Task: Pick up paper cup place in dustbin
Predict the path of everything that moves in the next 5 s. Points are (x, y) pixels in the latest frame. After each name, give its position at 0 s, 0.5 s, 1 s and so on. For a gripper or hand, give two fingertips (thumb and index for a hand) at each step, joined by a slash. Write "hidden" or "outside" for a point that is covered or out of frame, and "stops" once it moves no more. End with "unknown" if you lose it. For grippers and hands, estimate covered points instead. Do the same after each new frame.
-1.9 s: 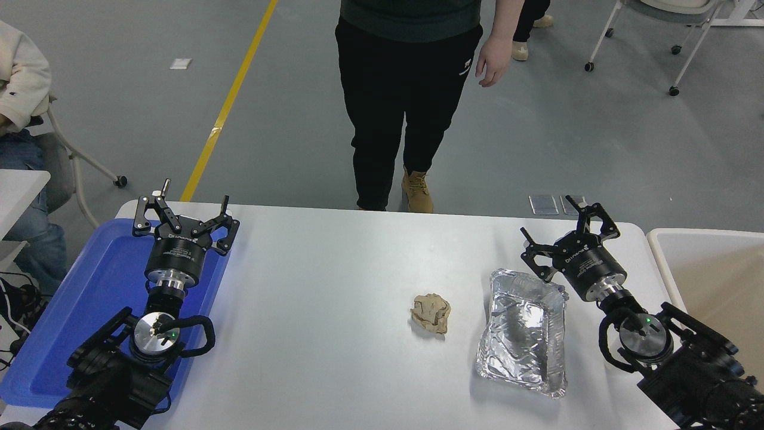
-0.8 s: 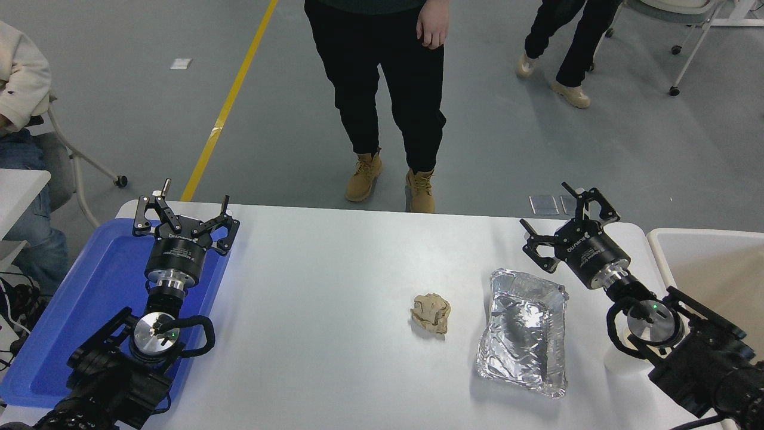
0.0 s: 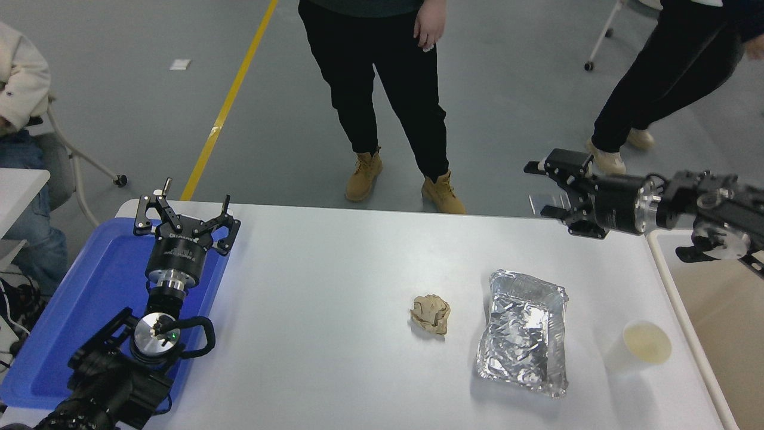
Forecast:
standing person's hand: (415, 37)/(420, 47) (416, 36)/(422, 47) (417, 36)/(423, 47) (414, 29)/(419, 38) (412, 20)/(418, 27) (426, 27)/(428, 34) (428, 30)/(429, 37) stops
robot's right gripper: (527, 162)/(535, 204) (543, 202)/(580, 222) (572, 225)/(619, 229) (591, 251)/(644, 246) (575, 251)/(636, 248) (582, 260)/(649, 253) (644, 259)/(710, 251) (674, 283)/(734, 277) (670, 311)/(727, 307) (657, 329)/(711, 327) (659, 345)/(681, 343)

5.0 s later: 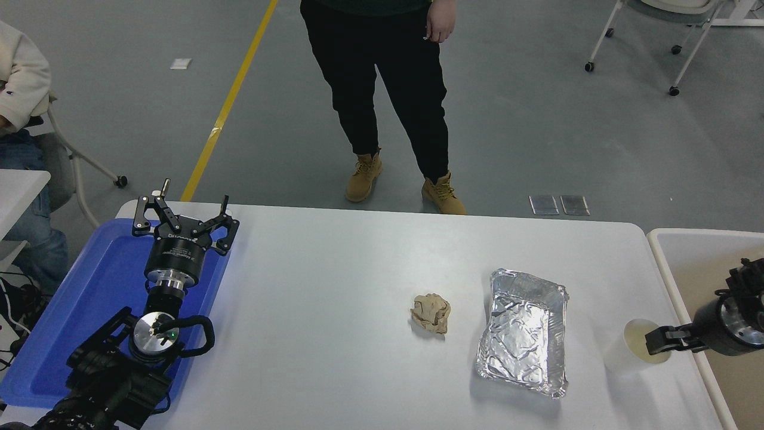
white paper cup: (637, 348) (648, 350) (654, 348) (696, 309) (747, 262) hidden hidden hidden hidden hidden hidden
robot's right gripper: (660, 345)/(680, 344) (665, 348)/(665, 348) (666, 345)/(666, 345) (705, 308)/(705, 308) outside outside outside outside outside outside outside

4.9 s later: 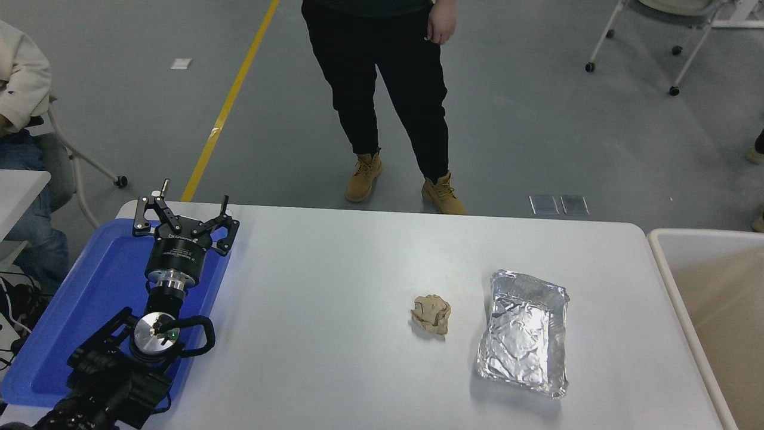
standing person's hand: (429, 35)/(431, 42) (428, 35)/(430, 42) (427, 35)/(430, 42) (427, 35)/(430, 42) (429, 35)/(431, 42) (427, 35)/(430, 42) (428, 35)/(431, 42) (429, 35)/(431, 42) (406, 22)/(407, 32) (350, 1)/(352, 7) outside
robot's right gripper: outside outside (729, 341)/outside (718, 308)/outside (720, 255)/outside (722, 234)/outside (673, 228)/(735, 216) (611, 231)/(675, 223) (529, 235)/(593, 238) (481, 261)/(547, 264) (487, 269)/(552, 270)

